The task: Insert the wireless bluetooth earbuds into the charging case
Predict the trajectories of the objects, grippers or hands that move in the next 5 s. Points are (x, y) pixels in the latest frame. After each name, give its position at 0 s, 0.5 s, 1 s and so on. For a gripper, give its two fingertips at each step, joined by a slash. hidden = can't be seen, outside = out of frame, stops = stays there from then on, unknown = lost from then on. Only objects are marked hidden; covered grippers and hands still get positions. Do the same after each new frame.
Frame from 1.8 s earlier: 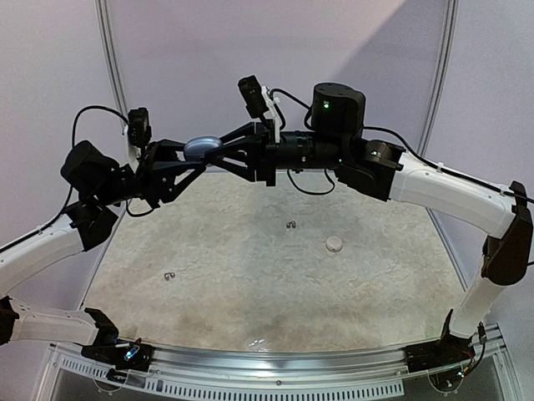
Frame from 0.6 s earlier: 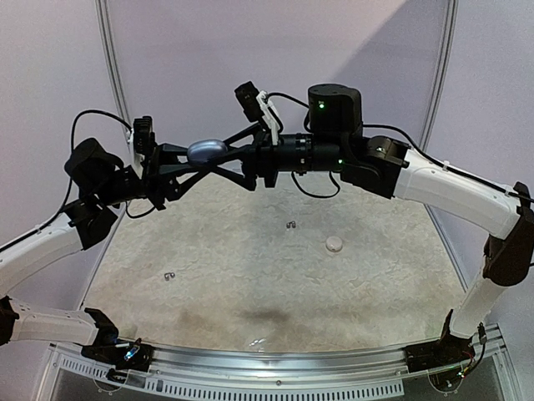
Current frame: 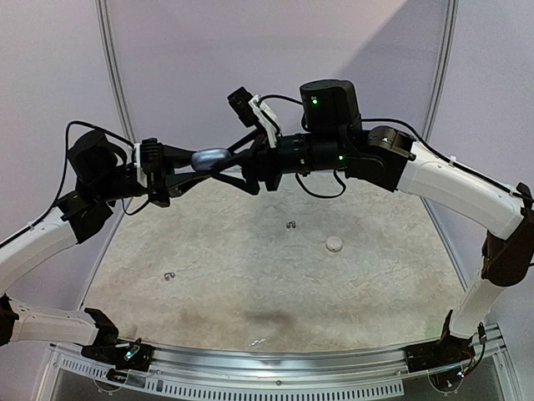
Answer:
robot's left gripper: (211, 159)/(212, 173) (214, 167)/(214, 181) (216, 169)/(217, 179) (211, 165)/(214, 173) (205, 169)/(209, 176) (202, 165)/(206, 173) (207, 166)/(211, 174) (213, 164)/(217, 171) stops
robot's right gripper: (213, 171)/(227, 153) (212, 158)/(227, 141) (225, 112)/(244, 102) (274, 152)/(289, 158) (280, 188)/(292, 198) (286, 202)/(298, 211) (292, 202)/(309, 203) (289, 206)/(312, 191) (300, 210)/(313, 186) (296, 218)/(302, 190) (289, 222)/(293, 194)

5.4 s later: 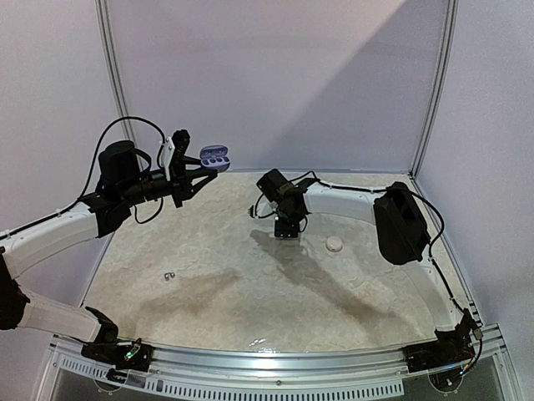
blue-purple charging case: (214, 159) (213, 157) (209, 151) (208, 150) (209, 151) (209, 153) (209, 154) (209, 154) (208, 149) (206, 142) (204, 135)
small metallic earbud: (284, 237) (274, 253) (273, 256) (273, 256) (273, 256) (273, 256) (273, 256) (273, 257) (257, 224) (233, 173) (210, 126)
robot's left gripper: (211, 165)/(215, 172) (209, 163)/(214, 171) (206, 158)/(210, 166) (206, 157)/(210, 164) (207, 158)/(211, 166) (207, 160)/(211, 168) (207, 160)/(211, 168) (207, 160)/(211, 168) (206, 159)/(210, 166) (207, 146)/(212, 155) (205, 143)/(210, 151)
robot's right gripper: (285, 231)/(286, 202) (274, 247)/(275, 216) (271, 238)/(279, 206) (252, 217)/(266, 203) (267, 250)/(277, 245) (270, 251)/(276, 248) (272, 254)/(278, 251) (275, 256)/(277, 255) (280, 244)/(282, 243) (261, 109)/(266, 108) (213, 121)/(217, 118)

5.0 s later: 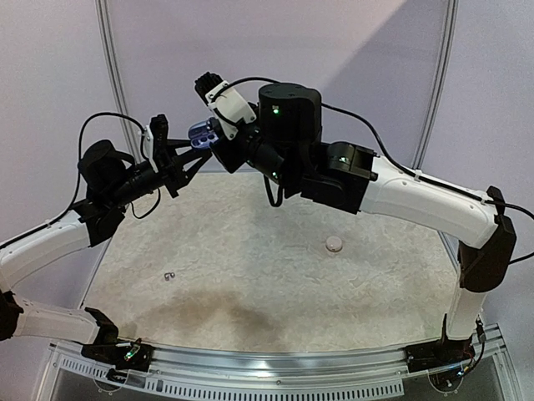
blue-purple charging case: (204, 135) (203, 135) (203, 135) (202, 136) (202, 136) (202, 136) (202, 136) (205, 139) (209, 141) stops
small metallic earbud: (210, 126) (208, 129) (206, 135) (206, 136) (206, 138) hidden hidden hidden hidden (219, 141) (219, 143)
robot's right gripper: (213, 121)/(217, 118) (210, 127)/(213, 124) (215, 125)/(219, 122) (212, 128)/(216, 125) (212, 132)/(218, 127) (212, 138)/(220, 131) (215, 155)/(225, 143) (237, 129)/(251, 118) (224, 137)/(230, 133) (222, 140)/(225, 138) (225, 143)/(227, 141)

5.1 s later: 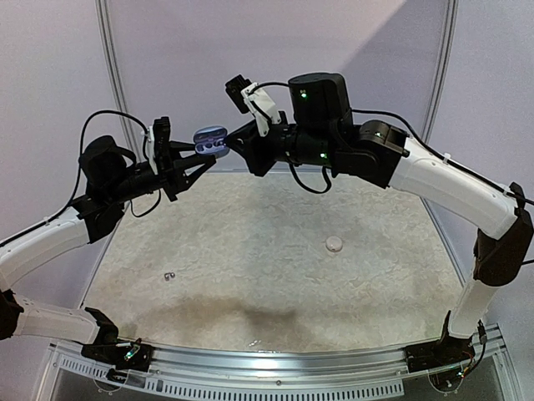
blue-purple charging case: (211, 142) (202, 150) (193, 173) (195, 178) (195, 165) (196, 161) (197, 160) (197, 158) (197, 158) (197, 160) (206, 160)
small metallic earbud: (219, 143) (210, 150) (201, 173) (205, 179) (206, 165) (209, 162) (210, 160) (210, 159) (209, 159) (209, 161) (218, 161)
robot's left gripper: (211, 149)/(214, 159) (205, 152)/(210, 159) (180, 180)/(187, 185) (197, 188)/(198, 196) (199, 174)/(196, 184) (200, 168)/(196, 180) (202, 167)/(198, 178) (203, 167)/(199, 178) (202, 166)/(198, 178) (202, 164)/(197, 179) (209, 167)/(204, 197)
robot's right gripper: (225, 143)/(227, 142) (230, 147)/(239, 141) (207, 197)/(229, 187) (218, 217)/(237, 195) (227, 185)/(237, 164) (211, 176)/(219, 159) (205, 181)/(211, 170) (203, 182)/(209, 169) (201, 180)/(206, 170) (201, 181)/(205, 171) (206, 184)/(211, 174)

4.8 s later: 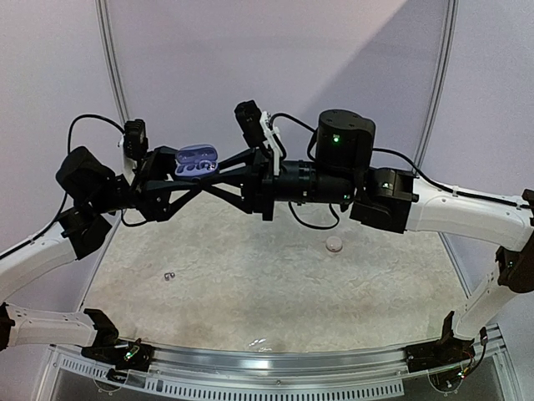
blue-purple charging case: (196, 165) (223, 153) (251, 148) (252, 160) (254, 160) (254, 161) (254, 161) (254, 163) (255, 166) stops
small metallic earbud: (209, 165) (234, 154) (262, 151) (262, 161) (263, 161) (263, 161) (263, 162) (263, 163) (264, 167) stops
small metallic earbud: (169, 276) (169, 276) (169, 276) (169, 276) (169, 276) (170, 276) (171, 280) (171, 285) (168, 289) (167, 294) (165, 299)
robot's left gripper: (205, 159)/(200, 186) (207, 194)/(209, 224) (172, 224)/(181, 232) (157, 255)/(163, 258) (161, 266)/(167, 268) (163, 270)/(169, 272) (164, 275)/(169, 277) (168, 280)/(173, 282) (166, 284)/(170, 287) (167, 290)/(167, 291) (167, 294)/(169, 296)
robot's right gripper: (201, 186)/(206, 176) (232, 166)/(238, 158) (255, 165)/(261, 155) (256, 176)/(262, 167) (257, 176)/(263, 168) (257, 176)/(263, 168) (257, 177)/(263, 169) (257, 179)/(263, 170) (258, 181)/(264, 173) stops

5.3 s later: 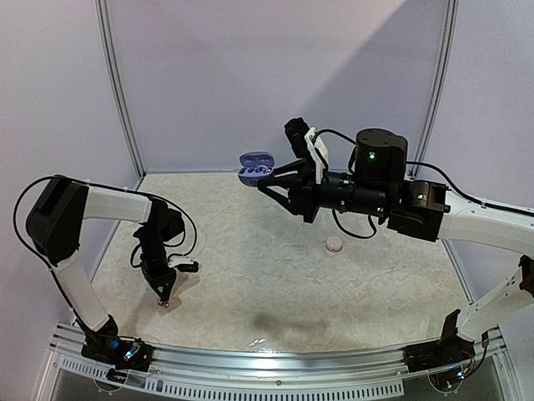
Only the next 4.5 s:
robot's left gripper: (164, 298)/(166, 301) (162, 303)/(164, 305) (165, 305)/(165, 305) (167, 290)/(170, 295) (160, 300)/(163, 308) (161, 305)/(164, 314) (163, 307)/(164, 315) (170, 300)/(171, 310) (170, 297)/(171, 307) (166, 303)/(166, 312)

